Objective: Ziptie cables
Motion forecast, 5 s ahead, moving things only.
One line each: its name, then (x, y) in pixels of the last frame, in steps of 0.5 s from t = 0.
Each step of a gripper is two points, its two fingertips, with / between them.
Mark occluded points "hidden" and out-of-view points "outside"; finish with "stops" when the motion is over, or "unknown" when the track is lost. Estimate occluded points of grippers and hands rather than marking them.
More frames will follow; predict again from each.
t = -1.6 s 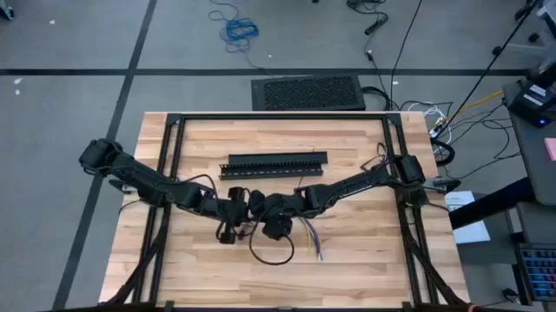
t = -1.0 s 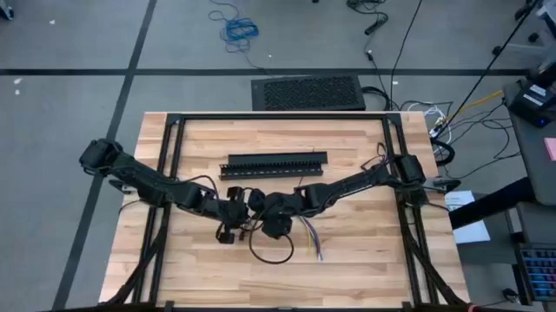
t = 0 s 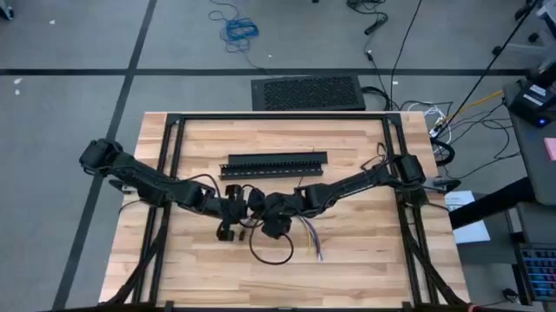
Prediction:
black zip tie: (249, 224) (250, 223) (250, 223) (251, 223) (258, 225) (264, 226) (268, 227) stops
left gripper: (250, 220)/(250, 218) (251, 220)/(251, 217) (251, 220)/(251, 217) (251, 220)/(252, 217) (253, 222)/(254, 220) (255, 225)/(256, 222) (258, 226)/(258, 224) stops
right gripper: (252, 221)/(251, 218) (252, 221)/(251, 218) (253, 221)/(252, 218) (254, 220)/(253, 217) (257, 218)/(256, 214) (261, 215)/(260, 211) (268, 213)/(267, 209) (280, 214)/(279, 209) (286, 219)/(284, 215) (291, 224)/(284, 223) (292, 237)/(285, 235)

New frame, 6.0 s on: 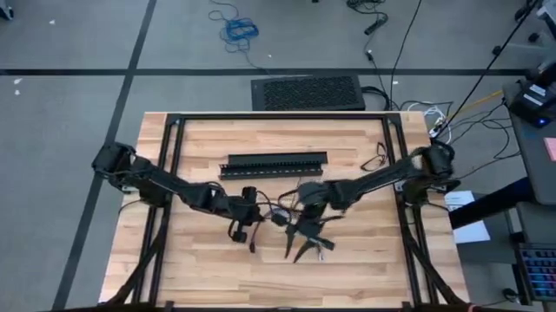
black zip tie: (271, 220) (271, 227) (270, 235) (270, 239) (270, 240) (269, 240) (269, 237) (270, 233) (273, 233) (278, 238) (279, 240)
black zip tie: (299, 181) (295, 184) (291, 186) (290, 187) (290, 185) (289, 185) (288, 185) (290, 186) (292, 185) stops
left gripper: (264, 220)/(265, 218) (263, 228)/(264, 225) (263, 235)/(264, 233) (262, 240)/(263, 237) (262, 240)/(263, 237) (262, 240)/(263, 237) (261, 241)/(262, 238) (259, 242)/(261, 239) (257, 231)/(260, 225) (250, 224)/(252, 218) (242, 243)/(245, 235)
right gripper: (294, 263)/(286, 258) (295, 252)/(287, 246) (296, 241)/(288, 234) (287, 237)/(280, 230) (270, 243)/(264, 236) (264, 242)/(261, 237) (263, 237)/(261, 234) (264, 232)/(262, 230) (271, 227)/(268, 220) (292, 219)/(289, 206) (306, 218)/(305, 205)

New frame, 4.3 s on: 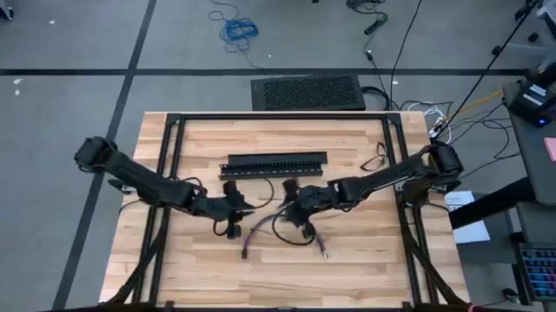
left gripper: (255, 213)/(257, 207) (242, 241)/(244, 234) (243, 245)/(246, 237) (243, 250)/(248, 240) (244, 252)/(250, 243) (252, 249)/(256, 243) (254, 243)/(256, 240) (241, 232)/(242, 230) (245, 232)/(247, 229) stops
right gripper: (281, 221)/(277, 208) (308, 217)/(307, 204) (303, 220)/(302, 208) (299, 223)/(298, 212) (296, 226)/(295, 215) (297, 225)/(295, 216) (298, 224)/(296, 216) (296, 221)/(295, 212) (294, 216)/(295, 206) stops

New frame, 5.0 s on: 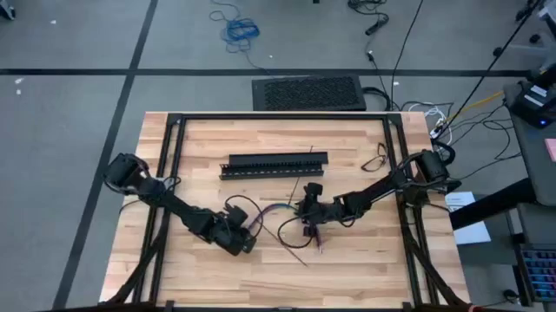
multicolored wire bundle: (284, 221) (269, 214) (263, 211) (267, 213) (273, 202) (280, 184) (287, 166) stops
black zip tie: (283, 244) (259, 237) (255, 235) (262, 235) (264, 227) (265, 215) (265, 202) (255, 200) (247, 200) (248, 201) (252, 201)
black zip tie: (299, 175) (284, 172) (281, 170) (289, 170) (293, 163) (292, 150) (291, 137) (287, 139) (283, 140) (284, 138) (299, 139)
left gripper: (248, 231)/(249, 228) (233, 214)/(224, 201) (231, 209)/(217, 192) (236, 212)/(221, 193) (242, 204)/(229, 187) (246, 188)/(240, 178) (251, 172)/(250, 168) (247, 169)/(247, 166) (244, 168)/(244, 165) (246, 171)/(246, 168) (247, 172)/(247, 168)
right gripper: (295, 215)/(295, 205) (297, 212)/(296, 205) (293, 212)/(291, 206) (285, 209)/(284, 202) (284, 196)/(284, 191) (288, 181)/(288, 176) (293, 166)/(293, 161) (288, 165)/(288, 161) (285, 165)/(285, 162) (285, 168)/(285, 165) (288, 170)/(287, 166)

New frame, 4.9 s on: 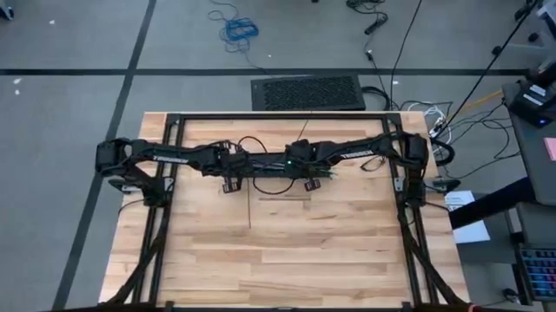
multicolored wire bundle: (283, 168) (283, 173) (281, 177) stops
black zip tie: (248, 199) (267, 206) (266, 209) (264, 212) (264, 212) (263, 214) (261, 216) (259, 218) (259, 215) (260, 212) (259, 208)
black zip tie: (299, 138) (297, 143) (293, 149) (289, 155) (286, 158) (285, 160) (284, 162) (283, 164) (281, 162) stops
black slotted cable duct: (271, 170) (271, 174) (270, 178) stops
left gripper: (247, 170)/(247, 166) (250, 179)/(249, 176) (247, 185)/(247, 182) (245, 191)/(244, 188) (245, 194)/(243, 189) stops
right gripper: (288, 169)/(288, 166) (288, 172)/(287, 169) (286, 174)/(285, 170) (285, 175)/(284, 171) (291, 172)/(290, 168) (281, 178)/(280, 174) (268, 187)/(267, 182) (255, 195)/(254, 191) (253, 199)/(251, 194) (253, 201)/(252, 197) (254, 203)/(253, 199)

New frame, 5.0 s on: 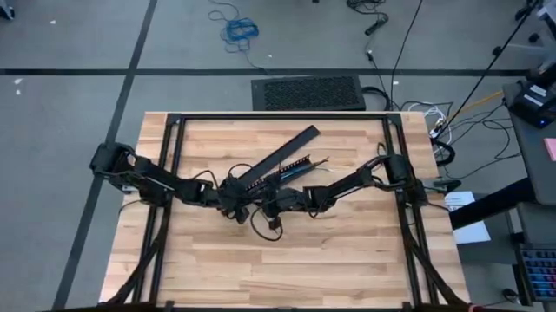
multicolored wire bundle: (278, 179) (279, 179) (279, 179) (279, 179) (279, 179) (279, 179) (280, 181) (281, 187) (281, 195) stops
black zip tie: (259, 208) (260, 207) (260, 206) (260, 206) (260, 206) (259, 206) (259, 208) (261, 221) (268, 237) (273, 239) (274, 239)
black zip tie: (280, 160) (281, 160) (282, 160) (282, 160) (282, 160) (282, 161) (283, 163) (284, 169) (284, 176) stops
black slotted cable duct: (268, 181) (268, 181) (268, 181) (268, 181) (268, 181) (268, 182) (269, 183) (271, 190) (270, 199) stops
left gripper: (247, 196)/(245, 192) (248, 196)/(246, 192) (248, 196)/(246, 192) (248, 196)/(246, 192) (248, 196)/(246, 192) (248, 196)/(246, 192) (248, 197)/(246, 193) (250, 205)/(248, 201) (254, 209)/(254, 205) (262, 201)/(262, 198) (274, 198)/(273, 195)
right gripper: (254, 203)/(253, 199) (253, 201)/(253, 197) (253, 201)/(252, 197) (253, 202)/(252, 198) (252, 201)/(251, 198) (250, 202)/(249, 199) (248, 205)/(248, 202) (255, 215)/(255, 211) (267, 226)/(266, 221) (286, 212)/(284, 205) (306, 192)/(306, 183)

